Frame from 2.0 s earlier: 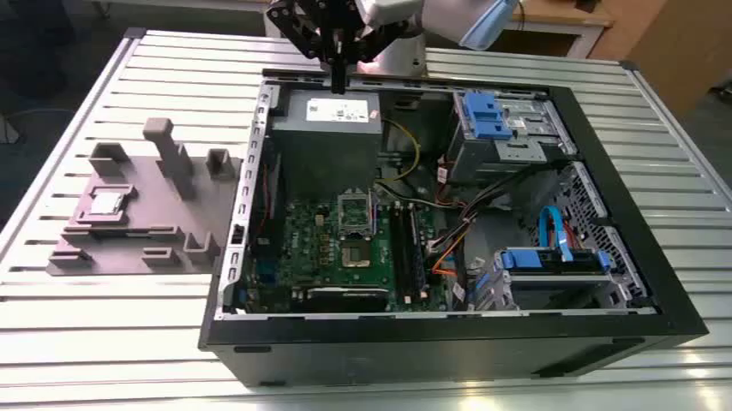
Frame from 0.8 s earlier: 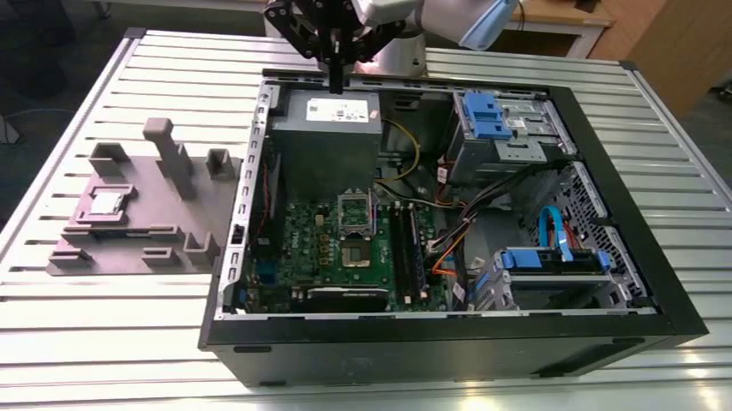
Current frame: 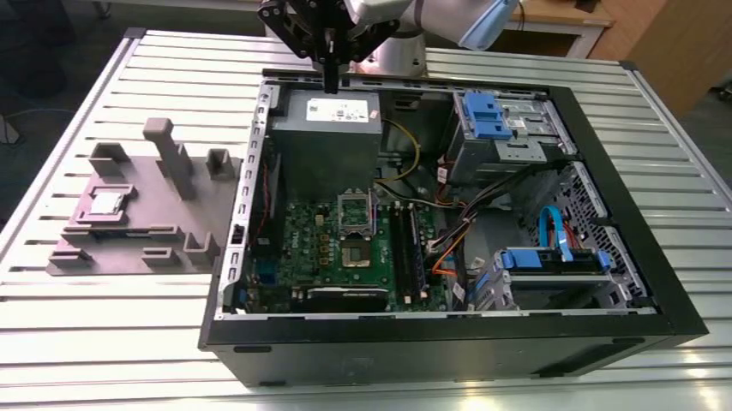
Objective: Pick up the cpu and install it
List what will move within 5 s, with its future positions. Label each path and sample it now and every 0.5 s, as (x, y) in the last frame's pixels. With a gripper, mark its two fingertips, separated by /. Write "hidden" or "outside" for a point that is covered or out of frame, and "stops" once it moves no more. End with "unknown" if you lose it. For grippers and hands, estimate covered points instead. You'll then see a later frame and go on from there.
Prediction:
gripper: (336, 92)/(336, 92) (332, 92)/(332, 92) (331, 92)/(331, 92) (329, 92)/(329, 92) (328, 92)/(328, 92) (327, 92)/(327, 92) (322, 92)/(321, 92) stops

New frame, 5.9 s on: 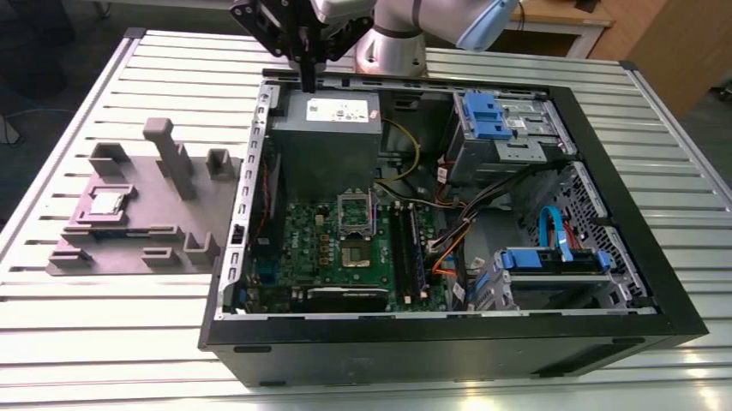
gripper: (312, 91)/(312, 91) (309, 91)/(309, 91) (307, 91)/(307, 91) (305, 91)/(305, 91) (291, 91)/(291, 91) (290, 91)/(290, 91) (289, 91)/(288, 91) (286, 91)/(286, 91) stops

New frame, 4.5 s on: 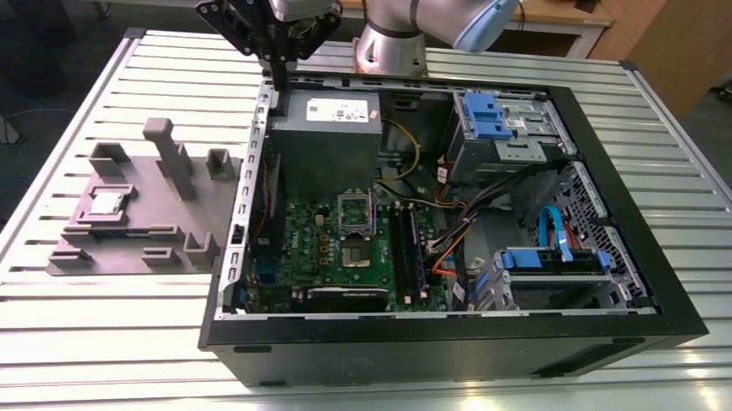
gripper: (285, 91)/(284, 90) (283, 90)/(283, 90) (281, 90)/(281, 90) (279, 90)/(279, 90) (278, 90)/(278, 90) (277, 90)/(276, 90) (275, 90)/(275, 90) (274, 90)/(274, 90) (272, 90)/(272, 90) stops

